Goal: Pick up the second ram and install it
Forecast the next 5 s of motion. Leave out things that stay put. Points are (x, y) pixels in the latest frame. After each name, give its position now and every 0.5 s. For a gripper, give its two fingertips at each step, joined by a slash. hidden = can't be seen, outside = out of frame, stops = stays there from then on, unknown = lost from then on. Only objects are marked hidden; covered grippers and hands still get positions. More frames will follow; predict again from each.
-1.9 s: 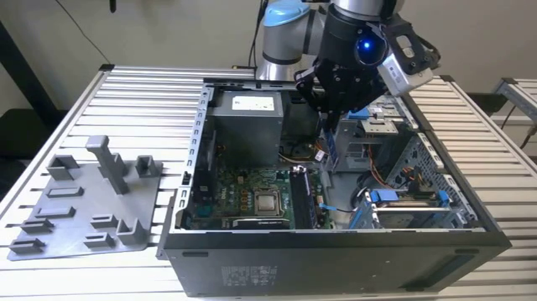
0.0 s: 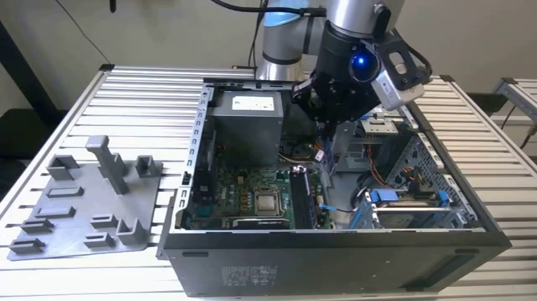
RAM stick: (329, 154) (328, 157) (327, 160) (324, 165) (321, 169) (317, 174) (314, 178) (311, 181) (310, 184) (308, 187) (306, 190)
gripper: (327, 136)/(325, 136) (326, 137)/(324, 137) (326, 139)/(323, 140) (323, 143)/(321, 143) (318, 147)/(315, 147) (314, 150)/(312, 150) (312, 153)/(310, 153) (311, 157)/(309, 157) (309, 161)/(307, 161) (308, 164)/(306, 164) (305, 167)/(303, 167)

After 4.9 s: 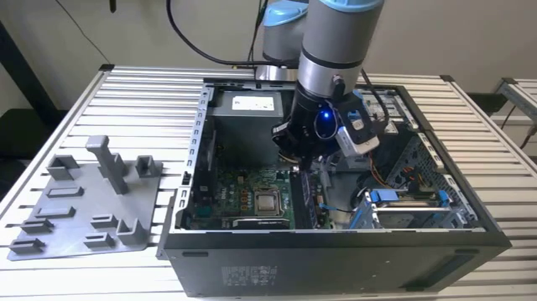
RAM stick: (306, 190) (305, 191) (305, 191) (305, 191) (305, 194) (305, 196) (305, 199) stops
gripper: (305, 167)/(303, 167) (302, 169)/(300, 169) (302, 169)/(300, 169) (302, 170)/(300, 170) (302, 172)/(300, 172) (302, 176)/(300, 176) (302, 180)/(300, 180) (302, 183)/(300, 183) (301, 185)/(299, 184) stops

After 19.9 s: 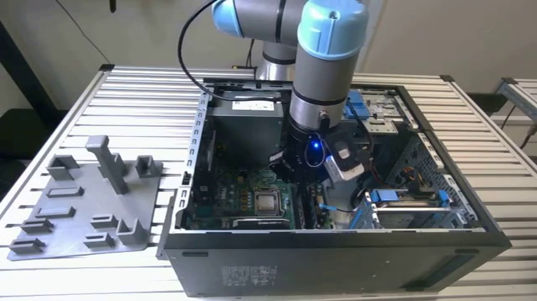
gripper: (301, 193)/(299, 193) (301, 193)/(299, 193) (304, 191)/(297, 191) (306, 184)/(299, 184) (306, 182)/(300, 182) stops

